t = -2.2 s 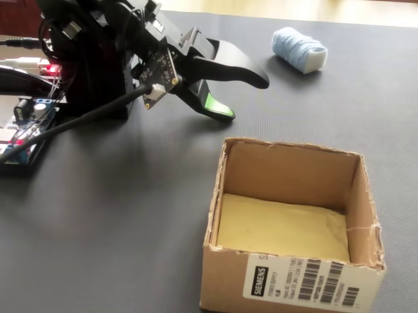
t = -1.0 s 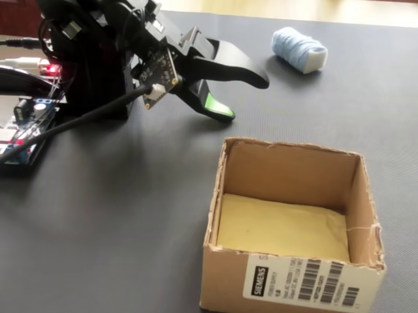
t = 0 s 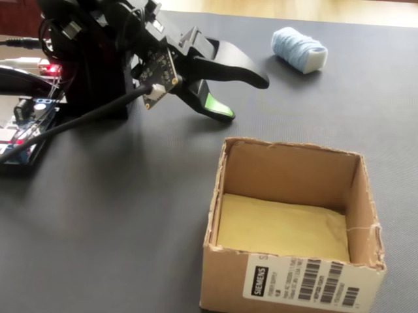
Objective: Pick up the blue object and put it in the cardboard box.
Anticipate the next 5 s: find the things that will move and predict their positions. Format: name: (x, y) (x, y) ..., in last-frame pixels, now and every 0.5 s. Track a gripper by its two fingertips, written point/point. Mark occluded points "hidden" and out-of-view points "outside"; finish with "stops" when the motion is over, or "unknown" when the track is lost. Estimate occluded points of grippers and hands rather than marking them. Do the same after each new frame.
black gripper with green pads: (233, 117)/(266, 85) (233, 117)/(266, 85) (229, 106)/(260, 71) (225, 94)/(254, 57) (221, 82)/(248, 42) (225, 69)/(253, 30) (238, 59)/(269, 22) (265, 53)/(300, 23) (276, 58)/(314, 32) (278, 63)/(315, 39) (281, 63)/(312, 41)

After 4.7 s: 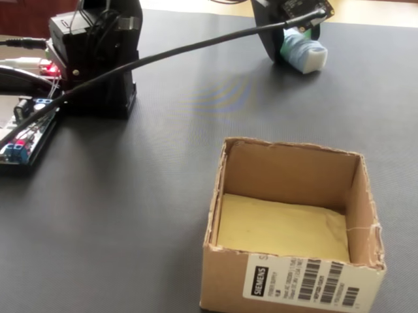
light blue thread spool: (301, 50) (301, 52) (289, 43) (278, 35) (285, 51) (293, 66) (299, 90) (301, 148) (303, 206) (304, 241) (304, 241)
black gripper with green pads: (279, 63)/(315, 39) (282, 63)/(310, 42) (276, 56)/(304, 33) (270, 50)/(298, 23) (276, 62)/(306, 41) (281, 75)/(314, 58) (288, 90)/(322, 76) (300, 113)/(332, 96) (312, 136)/(342, 117) (324, 120)/(360, 87) (304, 75)/(337, 30)

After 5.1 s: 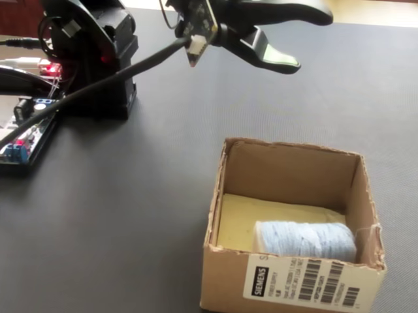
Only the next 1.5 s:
black gripper with green pads: (298, 68)/(330, 21) (247, 108)/(281, 71) (241, 112)/(275, 77) (235, 117)/(269, 82)

